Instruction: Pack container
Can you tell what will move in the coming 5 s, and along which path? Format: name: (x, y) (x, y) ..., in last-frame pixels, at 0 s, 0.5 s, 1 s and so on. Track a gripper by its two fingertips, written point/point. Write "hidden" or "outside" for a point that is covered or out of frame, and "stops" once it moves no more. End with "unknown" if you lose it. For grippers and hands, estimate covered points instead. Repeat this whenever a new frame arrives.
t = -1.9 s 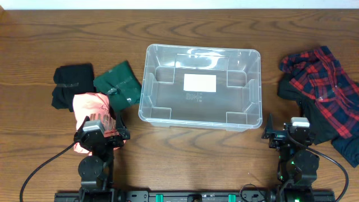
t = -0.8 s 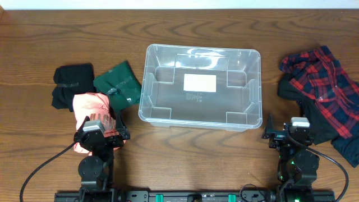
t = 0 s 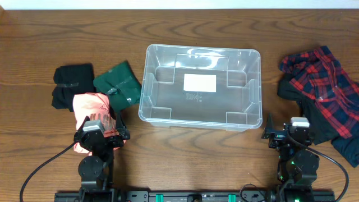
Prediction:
red and navy plaid shirt: (325, 87) (325, 87) (325, 87) (325, 87) (325, 87) (325, 85) (289, 45) (229, 49) (210, 78) (202, 89) (202, 89)
robot's left gripper: (89, 117)/(118, 112) (87, 115)/(117, 110) (88, 106)/(119, 101) (89, 106)/(120, 101) stops
robot's right gripper: (271, 114)/(302, 117) (281, 106)/(315, 110) (296, 99)/(333, 101) (309, 94)/(344, 89) (310, 103)/(341, 98) (326, 101)/(326, 101) (326, 59)/(327, 59) (264, 59)/(265, 58) (215, 88)/(216, 88) (205, 76)/(233, 66) (299, 72)/(335, 71)

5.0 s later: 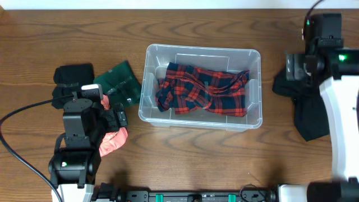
large black garment: (315, 98) (315, 98) (313, 89) (302, 48) (242, 56) (202, 81) (199, 87) stops
robot's right gripper: (299, 72)/(335, 71) (287, 103)/(316, 101) (308, 105)/(313, 104) (320, 70)/(321, 70) (234, 70)/(235, 69) (207, 100)/(208, 98) (199, 74)/(215, 59) (186, 98)/(199, 89) (186, 97)/(207, 87) (319, 85)/(346, 107) (354, 132)/outside

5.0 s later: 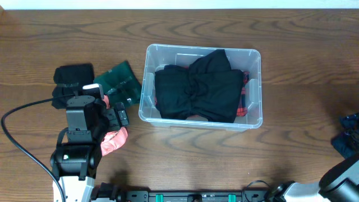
folded navy garment: (350, 144) (349, 142) (350, 89) (241, 65) (203, 102) (204, 101) (207, 104) (205, 105) (211, 100) stops
robot's left gripper: (92, 110)/(122, 104) (92, 110)/(122, 104) (92, 111)/(122, 104) (92, 111)/(122, 104) (92, 111)/(122, 104) (92, 111)/(122, 104) (92, 111)/(122, 104) (92, 111)/(122, 104) (89, 112)/(118, 104) (66, 129)/(88, 111) (89, 126)/(101, 116)
robot's right gripper: (354, 132)/outside (347, 133)/outside (350, 114)/(351, 116) (254, 73)/(256, 72) (226, 113)/(228, 111) (217, 100)/(238, 82) (216, 112)/(218, 110) (215, 110)/(223, 106) (223, 99)/(242, 87) (242, 97)/(266, 88) (243, 96)/(266, 88)

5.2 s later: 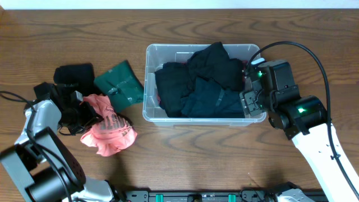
pink printed shirt: (107, 126) (136, 94) (200, 59) (228, 76) (239, 86) stops
folded green garment: (119, 85) (119, 85) (119, 85) (119, 85) (119, 85) (119, 85) (122, 84) (125, 83) (128, 79) (128, 71) (126, 61)
robot's left gripper: (99, 120)/(101, 118) (99, 81)/(101, 80) (193, 60)/(195, 60) (239, 77)/(241, 77) (218, 82)/(239, 83) (183, 63)/(208, 66) (102, 74)/(124, 63) (104, 95)/(122, 79) (120, 80)/(121, 79) (117, 73)/(117, 73) (126, 57)/(126, 57)
robot's right gripper: (245, 95)/(268, 88) (277, 80)/(306, 81) (290, 85)/(321, 88) (291, 85)/(322, 89) (290, 85)/(321, 89) (290, 86)/(320, 89) (286, 86)/(315, 89) (285, 86)/(314, 89) (310, 92)/(338, 103) stops

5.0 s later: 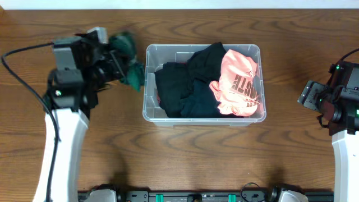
folded green garment: (126, 61) (191, 76) (204, 88) (195, 85) (188, 85) stops
robot's left gripper: (130, 56)/(130, 56) (206, 68)/(207, 68) (202, 82)/(212, 83) (181, 65)/(195, 67) (182, 84)/(196, 87) (180, 78)/(195, 82) (199, 46)/(213, 52) (203, 53)/(216, 58) (208, 63)/(219, 68) (204, 60)/(220, 66) (115, 47)/(145, 44)

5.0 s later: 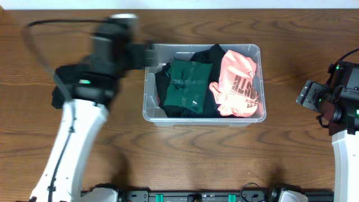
small folded black garment with tape: (75, 87) (75, 87) (75, 87) (84, 84) (104, 62) (137, 55) (188, 72) (208, 80) (207, 80) stops
robot's left gripper: (115, 47)/(145, 44) (40, 89)/(59, 71) (45, 89)/(63, 74) (74, 87)/(78, 83) (80, 70)/(81, 69) (146, 57)/(147, 57) (196, 66)/(198, 66) (198, 77)/(205, 75) (177, 49)/(191, 49) (206, 72)/(208, 73) (204, 74)/(208, 76)

